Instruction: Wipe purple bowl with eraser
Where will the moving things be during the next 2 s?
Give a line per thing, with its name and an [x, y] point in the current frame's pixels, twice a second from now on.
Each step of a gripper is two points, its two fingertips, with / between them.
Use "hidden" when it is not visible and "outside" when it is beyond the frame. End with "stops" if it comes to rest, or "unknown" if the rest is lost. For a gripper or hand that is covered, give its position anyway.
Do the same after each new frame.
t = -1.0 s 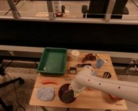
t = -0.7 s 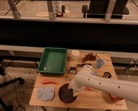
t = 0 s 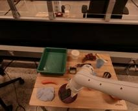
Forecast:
robot's right gripper: [69, 92]/[68, 90] [68, 92]/[67, 91] [68, 92]/[67, 91] [69, 96]/[64, 88] [71, 99]/[62, 84]

